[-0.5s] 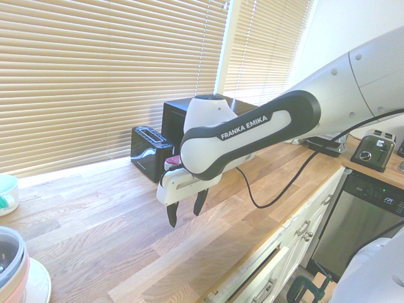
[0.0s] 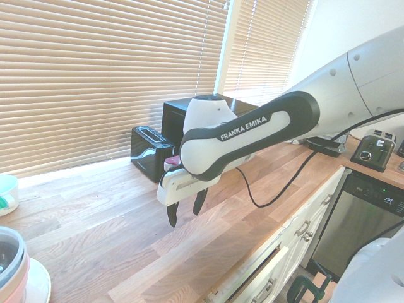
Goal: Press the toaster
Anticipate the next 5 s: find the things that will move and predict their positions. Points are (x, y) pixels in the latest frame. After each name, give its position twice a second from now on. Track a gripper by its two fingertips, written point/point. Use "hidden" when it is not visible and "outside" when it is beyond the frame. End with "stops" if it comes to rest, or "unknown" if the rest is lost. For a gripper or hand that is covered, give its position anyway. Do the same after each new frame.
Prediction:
robot gripper: (174, 227)/(196, 215) (166, 211)/(187, 199) (158, 196)/(179, 184) (155, 173)/(177, 164) (153, 151)/(174, 144) (153, 143)/(173, 137) (154, 144)/(174, 138) (157, 145)/(172, 140) (162, 144)/(168, 143) (163, 146)/(168, 145) (165, 148)/(168, 147)

